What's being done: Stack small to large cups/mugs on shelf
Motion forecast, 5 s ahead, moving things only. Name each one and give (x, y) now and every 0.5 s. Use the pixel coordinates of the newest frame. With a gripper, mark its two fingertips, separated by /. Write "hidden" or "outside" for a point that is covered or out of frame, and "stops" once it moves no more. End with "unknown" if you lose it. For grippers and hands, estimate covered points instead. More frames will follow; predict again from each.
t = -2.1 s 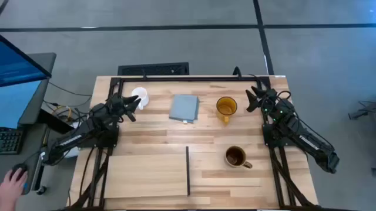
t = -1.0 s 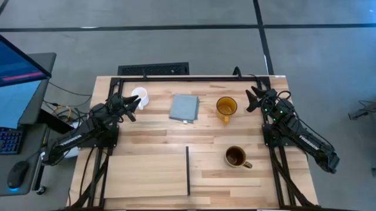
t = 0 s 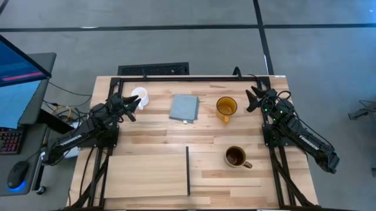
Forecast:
robot's left gripper: (139, 96)/(141, 99) (139, 96)/(141, 99) (139, 96)/(141, 99) (139, 96)/(141, 99) (141, 99)/(142, 102) (136, 90)/(139, 93) (135, 86)/(138, 90) (135, 87)/(137, 89) (136, 90)/(137, 92) (136, 91)/(137, 93) (135, 93)/(137, 95)

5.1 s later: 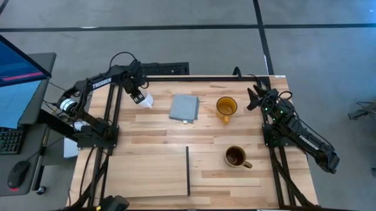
small white mug: (144, 100) (144, 105) (139, 114) (138, 132) (138, 153) (131, 166) (124, 170) (120, 173) stops
robot's left gripper: (136, 94)/(138, 96) (140, 97)/(140, 97) (134, 109)/(134, 109) (134, 126)/(134, 126) (132, 142)/(132, 142) (123, 167)/(123, 167) (113, 164)/(113, 164) (115, 162)/(115, 162) (115, 164)/(115, 164) stops

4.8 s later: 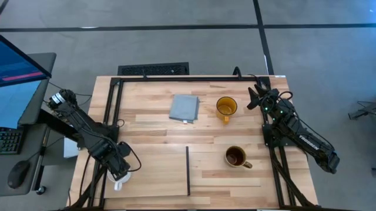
robot's left gripper: (114, 165)/(115, 166) (114, 165)/(115, 166) (113, 165)/(116, 170) (110, 162)/(114, 168) (123, 155)/(127, 162) (146, 119)/(150, 125) (161, 100)/(164, 108) (154, 99)/(157, 105) (151, 96)/(154, 102) stops

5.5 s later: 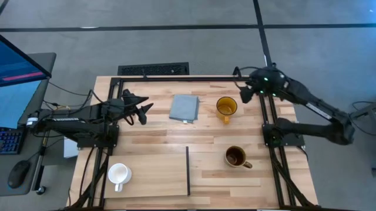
yellow mug: (226, 109) (226, 109) (226, 109) (226, 110) (225, 111) (223, 111) (210, 107) (194, 124) (176, 145) (165, 158) (166, 161)
robot's right gripper: (238, 88)/(244, 82) (233, 96)/(239, 90) (230, 100)/(235, 95) (227, 104)/(232, 99) (227, 104)/(227, 103) (224, 105)/(225, 104) (213, 100)/(214, 99) (197, 114)/(197, 113) (178, 139)/(178, 138) (166, 153)/(167, 152) (168, 155)/(169, 154)

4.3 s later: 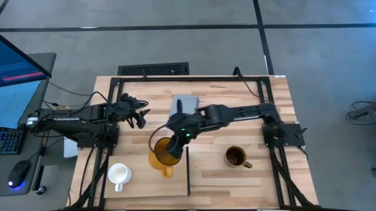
yellow mug: (164, 156) (165, 160) (167, 149) (168, 137) (168, 138) (168, 138) (168, 138) stops
robot's right gripper: (168, 147)/(169, 146) (168, 158)/(169, 158) (171, 137)/(171, 136) (172, 126)/(173, 125) (172, 131)/(173, 130) (172, 131)/(173, 129) (171, 130)/(173, 129) (171, 130)/(172, 129) (169, 131)/(173, 127) (167, 124)/(172, 119) (182, 90)/(187, 84)

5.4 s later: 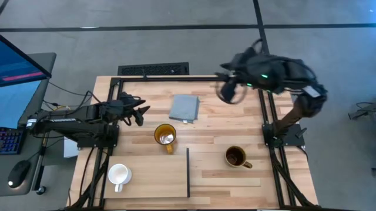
robot's left gripper: (146, 101)/(150, 106) (146, 100)/(150, 105) (151, 108)/(154, 114) (159, 111)/(162, 116) (159, 119)/(162, 124) (159, 123)/(162, 128) (162, 123)/(164, 128) (161, 124)/(163, 130) (162, 128)/(162, 130) (163, 130)/(163, 130) (158, 124)/(158, 125)
robot's right gripper: (217, 74)/(222, 66) (250, 85)/(257, 79) (245, 106)/(250, 102) stops

